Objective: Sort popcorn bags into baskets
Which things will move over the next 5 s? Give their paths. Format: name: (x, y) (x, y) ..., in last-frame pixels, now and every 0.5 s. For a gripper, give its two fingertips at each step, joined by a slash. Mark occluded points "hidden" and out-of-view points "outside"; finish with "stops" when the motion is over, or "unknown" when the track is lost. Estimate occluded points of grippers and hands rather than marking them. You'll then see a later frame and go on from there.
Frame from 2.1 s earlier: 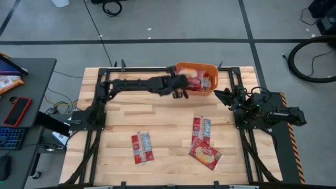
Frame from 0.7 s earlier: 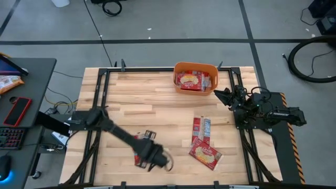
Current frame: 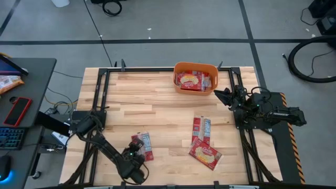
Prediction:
red popcorn bag: (142, 148) (143, 148) (152, 139) (160, 130) (168, 121) (190, 101) (191, 80) (191, 80) (191, 82) stops
robot's left gripper: (134, 144)/(131, 148) (137, 144)/(134, 147) (138, 141)/(137, 141) (147, 132)/(147, 132) (161, 116)/(161, 117) (183, 95)/(183, 95) (183, 76)/(183, 76) (182, 71)/(183, 71) (187, 79)/(189, 81) (179, 106)/(179, 109) (169, 121)/(169, 124)

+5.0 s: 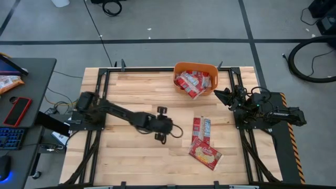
red popcorn bag: (201, 131) (201, 131) (201, 131) (201, 131) (201, 131) (201, 131) (201, 131) (201, 131) (201, 131) (201, 130) (199, 121)
robot's left gripper: (169, 121)/(169, 124) (163, 119)/(163, 123) (155, 122)/(156, 126) (152, 125)/(152, 128) (147, 112)/(147, 113) (140, 108)/(140, 108) stops
robot's right gripper: (215, 93)/(214, 91) (216, 93)/(214, 91) (220, 88)/(218, 86) (203, 92)/(203, 89) (189, 95)/(190, 91) (187, 103)/(190, 98) (193, 92)/(196, 87) (195, 92)/(198, 87) (197, 129)/(197, 124) (202, 143)/(203, 138) (202, 130)/(203, 125)

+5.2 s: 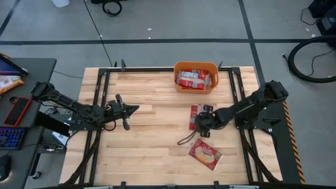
red popcorn bag: (198, 118) (196, 116) (196, 116) (194, 116) (190, 115) (191, 116) (192, 117) (192, 117) (192, 116) (192, 116) (193, 112)
robot's right gripper: (200, 124)/(201, 119) (204, 119)/(204, 113) (206, 118)/(204, 113) (203, 119)/(201, 117) (198, 120)/(198, 119) (195, 112)/(195, 111) (196, 115)/(196, 114) (192, 132)/(191, 126) (191, 133)/(189, 127) (190, 128)/(189, 126) (188, 122)/(188, 122)

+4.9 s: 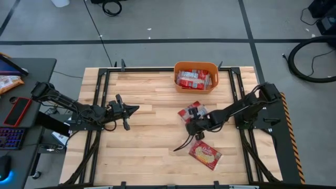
red popcorn bag: (193, 113) (193, 109) (198, 92) (202, 77) (201, 75) (199, 76) (201, 77) stops
red popcorn bag with yellow picture: (205, 154) (205, 154) (205, 154) (205, 154) (205, 154) (205, 154) (205, 154) (205, 154) (201, 142) (194, 122) (192, 118)
robot's right gripper: (188, 124)/(188, 124) (189, 109)/(189, 109) (195, 91)/(195, 91) (205, 73)/(205, 73) (200, 70)/(200, 70) (192, 79)/(193, 76) (188, 90)/(189, 86) (193, 137)/(192, 134) (198, 142)/(197, 139) (190, 118)/(189, 115) (193, 123)/(194, 119)

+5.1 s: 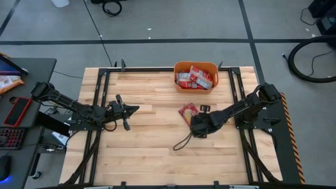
red popcorn bag with yellow picture: (192, 117) (192, 117) (192, 117) (192, 117) (192, 116) (190, 115) (189, 111) (192, 104) (196, 91) (204, 80) (204, 78)
robot's right gripper: (197, 123)/(198, 119) (204, 124)/(206, 119) (208, 123)/(210, 119) (208, 125)/(209, 120) (205, 124)/(206, 119) (204, 122)/(205, 121) (198, 111)/(198, 110) (198, 101)/(198, 101) (200, 86)/(200, 86) (210, 71)/(210, 71) (208, 72)/(208, 72)

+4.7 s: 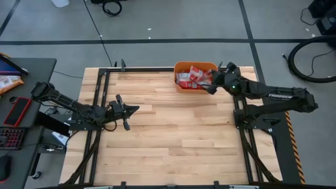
robot's left gripper: (140, 107)/(140, 107) (140, 107)/(140, 107) (140, 107)/(140, 107) (140, 107)/(140, 107) (139, 107)/(140, 107) (135, 109)/(135, 109) (130, 105)/(130, 105) (128, 105)/(128, 105) (128, 104)/(128, 104) (130, 110)/(131, 112) (131, 118)/(131, 120)
robot's right gripper: (210, 70)/(210, 70) (206, 73)/(206, 73) (199, 71)/(200, 71) (196, 74)/(197, 73) (196, 71)/(199, 68) (196, 83)/(198, 80) (200, 91)/(201, 88) (207, 96)/(207, 93) (210, 97)/(210, 94) (210, 99)/(210, 96) (208, 103)/(208, 100)

